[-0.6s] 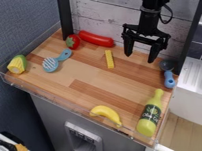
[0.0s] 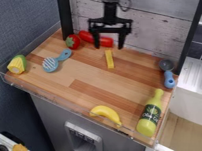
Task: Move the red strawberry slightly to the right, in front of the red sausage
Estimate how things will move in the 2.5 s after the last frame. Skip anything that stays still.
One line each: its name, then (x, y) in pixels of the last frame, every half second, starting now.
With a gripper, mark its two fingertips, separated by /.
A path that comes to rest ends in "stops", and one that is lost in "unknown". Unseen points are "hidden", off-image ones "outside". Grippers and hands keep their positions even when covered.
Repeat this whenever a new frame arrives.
red strawberry: (73, 42) (73, 42) (73, 42) (73, 42) (78, 43) (81, 44)
black robot gripper: (98, 48)/(120, 49) (72, 36)/(93, 33) (63, 29)/(85, 25) (65, 35)/(85, 32) (70, 46)/(89, 43) (73, 52)/(91, 48)

